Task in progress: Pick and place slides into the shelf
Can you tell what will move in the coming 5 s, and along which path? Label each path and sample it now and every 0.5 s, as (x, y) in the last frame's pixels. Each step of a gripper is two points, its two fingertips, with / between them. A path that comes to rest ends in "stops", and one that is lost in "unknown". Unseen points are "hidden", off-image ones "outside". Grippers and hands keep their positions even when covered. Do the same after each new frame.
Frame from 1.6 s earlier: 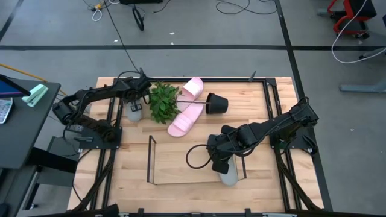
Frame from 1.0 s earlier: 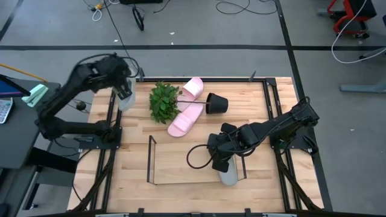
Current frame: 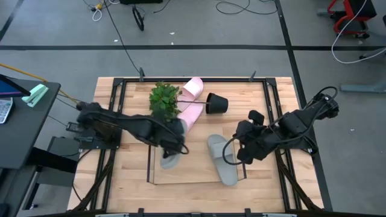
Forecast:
gray slide sandal: (174, 144) (188, 149) (199, 153) (199, 151) (196, 154) (196, 155) (197, 155) (197, 155) (198, 155) (199, 156) (202, 156)
robot's left gripper: (174, 128)/(174, 129) (190, 138)/(190, 138) (200, 138)/(200, 139) (195, 137)/(196, 138) (193, 143)/(194, 144) (194, 143)/(194, 144) (198, 144)/(198, 145) (201, 145)/(201, 146) (203, 145)/(203, 146) (206, 145)/(206, 145) (206, 144)/(208, 147)
robot's right gripper: (234, 137)/(234, 136) (235, 136)/(235, 136) (244, 136)/(244, 136) (266, 153)/(266, 152) (278, 154)/(278, 154) (272, 154)/(272, 153) (269, 156)/(269, 155) stops

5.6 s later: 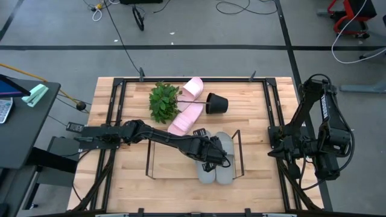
robot's left gripper: (208, 143)/(210, 151) (203, 143)/(205, 151) (206, 146)/(208, 155) (206, 143)/(209, 154) (202, 125)/(206, 133) (206, 118)/(208, 125) (199, 115)/(202, 121) (178, 108)/(181, 113) (172, 103)/(175, 108) (171, 99)/(174, 104) (173, 94)/(176, 98)
robot's right gripper: (268, 155)/(268, 154) (268, 155)/(268, 154) (268, 155)/(268, 154) (268, 155)/(268, 154) (258, 138)/(258, 134) (245, 119)/(246, 115) (235, 107)/(236, 103) (212, 95)/(213, 92) (200, 76)/(202, 74) (201, 70)/(203, 69) (196, 78)/(200, 77)

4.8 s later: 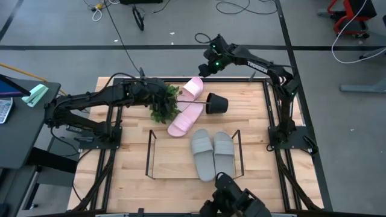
pink slide sandal: (189, 95) (189, 95) (189, 95) (189, 95) (189, 95) (189, 95) (189, 95) (189, 95) (188, 95) (194, 86) (207, 71)
robot's right gripper: (199, 75)/(201, 74) (192, 79)/(197, 78) (194, 79)/(199, 78) (195, 83)/(200, 82) (193, 89)/(199, 87) (194, 88)/(199, 86) (194, 88)/(199, 86) (193, 90)/(196, 88) (195, 86)/(196, 86) (202, 77)/(202, 77) (214, 64)/(214, 64)

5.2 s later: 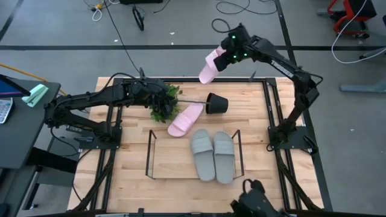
pink slide sandal: (213, 64) (213, 69) (206, 83) (203, 83) (210, 74) (215, 73) (222, 75) (218, 78) (219, 80) (212, 93) (195, 121)
robot's left gripper: (174, 98)/(177, 102) (173, 99)/(175, 103) (171, 100)/(174, 105) (169, 107)/(172, 112) (173, 105)/(176, 109) (181, 100)/(184, 105) (185, 95)/(187, 99) (193, 92)/(194, 95) (197, 96)/(199, 98) (193, 97)/(193, 98) (169, 119)/(168, 120)
robot's right gripper: (218, 60)/(218, 60) (218, 64)/(218, 64) (211, 81)/(211, 81) (207, 84)/(207, 84) (217, 74)/(217, 74) (224, 73)/(224, 73) (235, 76)/(235, 76) (234, 79)/(234, 79) (233, 80)/(233, 80) (235, 90)/(235, 84) (248, 102)/(246, 93)

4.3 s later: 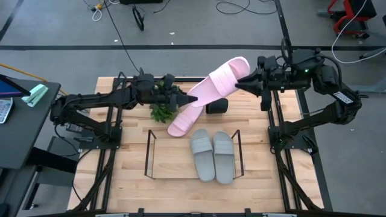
pink slide sandal: (219, 81) (202, 110) (185, 138) (180, 147) (180, 148) (181, 148) (184, 142) (185, 142) (185, 142) (191, 132) (197, 127)
robot's left gripper: (197, 98)/(197, 99) (179, 107)/(179, 107) (160, 133)/(160, 134) (157, 138)/(157, 139) (158, 138)/(157, 140) (161, 140)/(161, 142) (165, 132)/(164, 134) (165, 132)/(165, 134) (166, 134)/(165, 136) (165, 123)/(165, 131) (158, 103)/(161, 111)
robot's right gripper: (234, 85)/(234, 82) (243, 99)/(242, 91) (242, 117)/(239, 110) (214, 127)/(213, 121) (185, 130)/(184, 124) (172, 135)/(173, 128) (170, 134)/(171, 127) (170, 133)/(171, 129) (171, 133)/(171, 130) (176, 125)/(177, 122) (194, 111)/(195, 109)

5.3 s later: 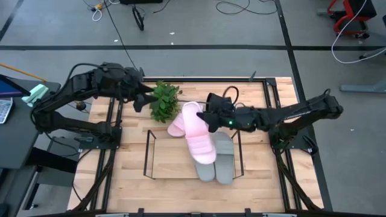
pink slide sandal: (198, 133) (177, 138) (168, 144) (168, 154) (166, 161) (163, 160) (163, 159) (164, 158) stops
robot's left gripper: (154, 91)/(158, 99) (153, 86)/(158, 94) (142, 84)/(144, 94) (137, 83)/(139, 93) stops
robot's right gripper: (196, 113)/(197, 112) (177, 117)/(179, 117) (171, 127)/(173, 127) (170, 134)/(172, 134) (167, 144)/(169, 144) (165, 142)/(167, 143) stops

